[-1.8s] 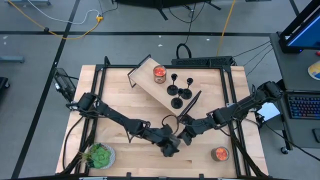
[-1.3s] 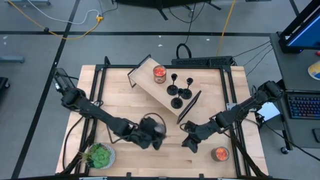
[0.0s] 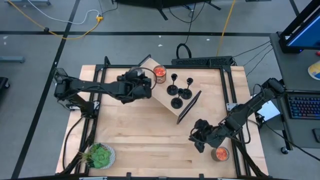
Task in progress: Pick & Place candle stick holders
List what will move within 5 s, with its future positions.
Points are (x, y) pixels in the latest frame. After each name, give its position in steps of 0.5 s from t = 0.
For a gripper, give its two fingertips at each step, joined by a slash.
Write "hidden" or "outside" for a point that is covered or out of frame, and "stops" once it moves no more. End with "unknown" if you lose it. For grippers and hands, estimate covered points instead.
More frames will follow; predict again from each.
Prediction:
gray glass candle jar: (137, 76) (138, 79) (141, 82) (145, 83) (147, 83) (149, 83) stops
robot's left gripper: (132, 71)/(144, 72) (135, 74)/(146, 75) (142, 75)/(153, 77) (145, 77)/(157, 79) (146, 77)/(157, 80) (147, 77)/(158, 80) stops

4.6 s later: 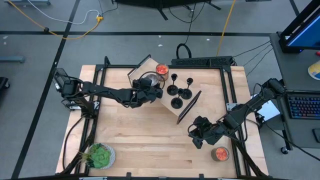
robot's left gripper: (148, 78)/(160, 83) (148, 77)/(160, 82) (147, 72)/(159, 78) (145, 68)/(155, 75) (146, 94)/(153, 106) (146, 113)/(153, 125) (146, 116)/(153, 128) (146, 116)/(153, 127) (147, 114)/(154, 126) stops
robot's right gripper: (188, 136)/(190, 134) (188, 136)/(189, 134) (188, 136)/(189, 134) (191, 140)/(192, 138) (205, 150)/(205, 148) (228, 151)/(228, 151) (235, 148)/(235, 148) (235, 147)/(235, 146) (226, 147)/(230, 144) (224, 153)/(229, 150) (224, 151)/(227, 149)

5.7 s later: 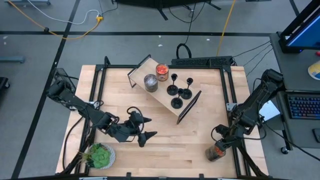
red candle in smoky jar: (215, 152) (205, 152) (196, 152) (187, 153) (180, 153) (175, 151) (170, 149) (168, 147) (167, 145) (165, 143) (160, 145)
robot's left gripper: (152, 120)/(158, 132) (155, 123)/(160, 136) (166, 131)/(170, 143) (169, 139)/(172, 149) (169, 141)/(172, 151) (171, 139)/(173, 149) (169, 145)/(170, 156) (170, 142)/(171, 154) (170, 140)/(172, 152) (170, 140)/(172, 149) (164, 143)/(167, 152)
robot's right gripper: (223, 149)/(223, 149) (212, 149)/(212, 149) (199, 148)/(199, 148) (191, 147)/(191, 147) (184, 148)/(184, 148) (180, 145)/(180, 145) (174, 146)/(174, 146) (170, 142)/(170, 142) (169, 141)/(169, 141) (168, 140)/(168, 140) (169, 143)/(169, 142)

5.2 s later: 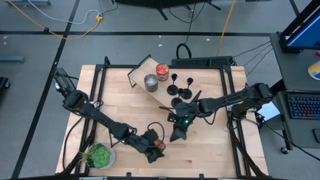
red candle in smoky jar: (158, 146) (146, 118) (133, 85) (138, 62) (141, 58) (143, 61) (146, 62) (146, 64) (146, 66) stops
robot's left gripper: (161, 145)/(165, 155) (150, 113)/(157, 122) (132, 78)/(144, 84) (137, 54)/(147, 60) (141, 51)/(149, 57) (145, 55)/(151, 61) (149, 57)/(154, 64) (149, 59)/(154, 66) (148, 58)/(154, 65) (148, 55)/(154, 62) (138, 46)/(146, 51)
robot's right gripper: (170, 142)/(170, 141) (184, 140)/(184, 140) (192, 133)/(192, 133) (194, 132)/(194, 132) (195, 131)/(195, 131) (195, 130)/(195, 130) stops

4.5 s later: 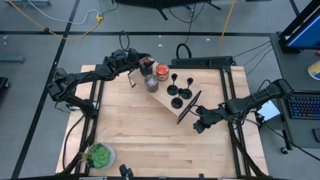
robot's left gripper: (148, 55)/(154, 62) (138, 46)/(146, 51) (134, 50)/(141, 53) (140, 55)/(142, 57) (145, 60)/(145, 61) (146, 61)/(146, 61) (137, 52)/(137, 53) (139, 75)/(139, 75) (138, 83)/(138, 83) (138, 94)/(138, 96) (135, 101)/(135, 102)
robot's right gripper: (194, 129)/(194, 129) (194, 129)/(194, 129) (193, 129)/(193, 129) (193, 129)/(193, 129) (193, 129)/(193, 129) (193, 129)/(193, 129) (193, 126)/(193, 126) (199, 117)/(199, 117) (209, 114)/(209, 114) (209, 116)/(209, 116) (210, 117)/(210, 117)

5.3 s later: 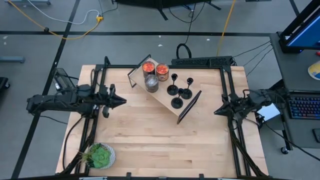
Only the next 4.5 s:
robot's right gripper: (214, 114)/(214, 114) (213, 118)/(213, 118) (212, 122)/(212, 122) (207, 125)/(207, 125) (205, 123)/(205, 123) stops

